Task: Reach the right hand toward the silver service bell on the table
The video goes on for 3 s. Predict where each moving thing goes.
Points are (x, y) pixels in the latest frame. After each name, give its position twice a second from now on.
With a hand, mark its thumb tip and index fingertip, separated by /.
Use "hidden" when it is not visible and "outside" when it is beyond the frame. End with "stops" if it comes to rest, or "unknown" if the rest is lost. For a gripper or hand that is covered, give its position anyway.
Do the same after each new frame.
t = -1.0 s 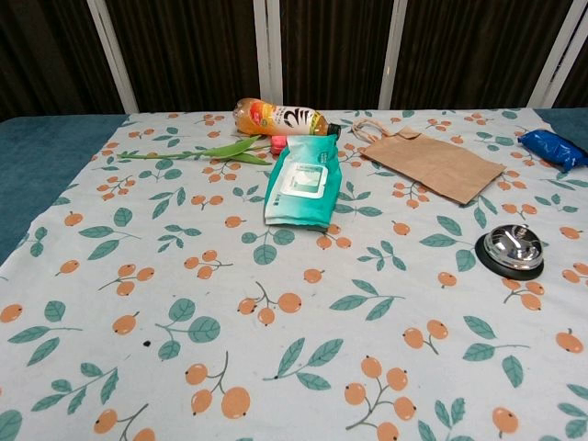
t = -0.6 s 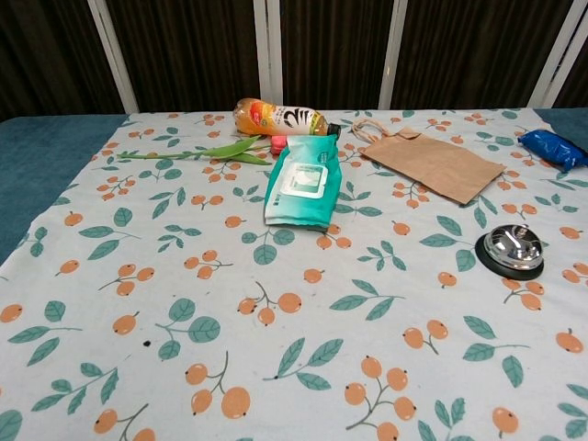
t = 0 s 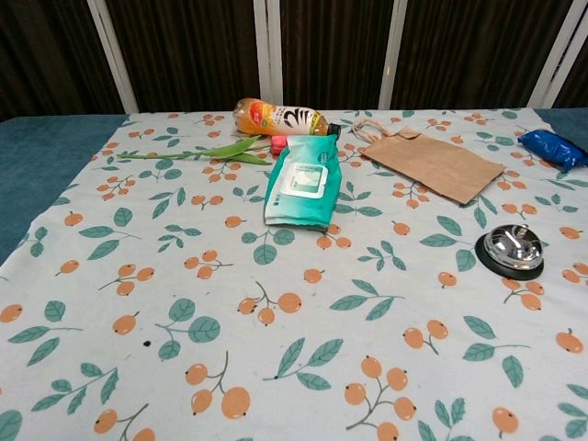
right robot hand: outside (585, 144)/(568, 105) (533, 174)/(466, 148) (506, 198)/(450, 173) (492, 228)/(440, 203) (485, 234)/(435, 210) (567, 126)/(501, 77)

